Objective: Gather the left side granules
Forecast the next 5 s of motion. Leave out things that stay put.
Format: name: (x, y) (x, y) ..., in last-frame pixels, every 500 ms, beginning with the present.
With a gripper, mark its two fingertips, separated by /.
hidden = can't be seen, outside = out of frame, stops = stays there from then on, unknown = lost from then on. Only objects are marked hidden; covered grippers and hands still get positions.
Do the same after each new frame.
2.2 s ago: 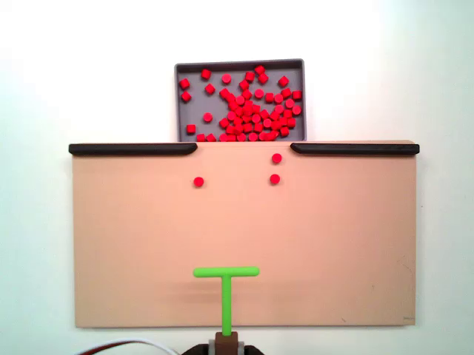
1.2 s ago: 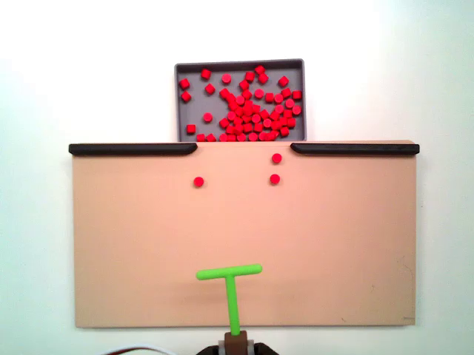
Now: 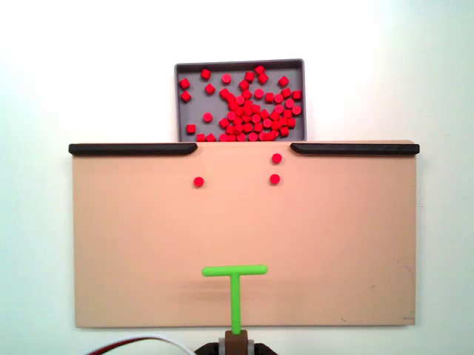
green T-shaped pusher: (236, 298) (243, 298) (206, 303) (168, 302) (151, 252) (149, 232) (148, 212) (145, 198) (146, 195) (147, 193) (155, 193)
robot gripper: (222, 339)/(250, 339) (224, 338)/(253, 342) (177, 337)/(200, 349) (128, 326)/(145, 344) (105, 266)/(119, 291) (104, 241)/(116, 266) (103, 216)/(112, 241) (102, 193)/(107, 218) (105, 187)/(108, 212) (108, 182)/(109, 207) (117, 181)/(118, 206)

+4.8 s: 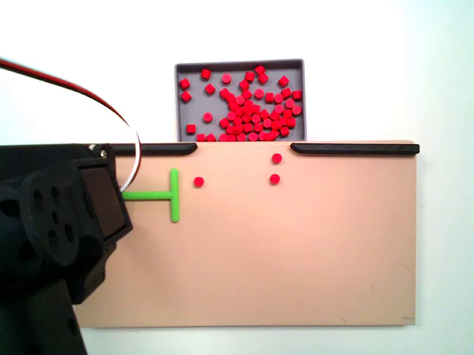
red cylindrical granule: (199, 182) (199, 182) (216, 180) (232, 178) (241, 177) (247, 176) (250, 177) stops
green T-shaped pusher: (149, 195) (164, 189) (184, 184) (202, 180) (211, 179) (218, 178) (209, 183) (154, 224) (147, 316) (224, 308) (238, 306)
robot gripper: (110, 183)/(111, 209) (127, 177)/(127, 202) (149, 172)/(150, 197) (169, 169)/(169, 194) (179, 167)/(179, 192) (187, 166)/(187, 191) (176, 172)/(177, 197) (110, 221)/(115, 245) (102, 344)/(123, 354) (203, 351)/(232, 354) (219, 352)/(250, 354)

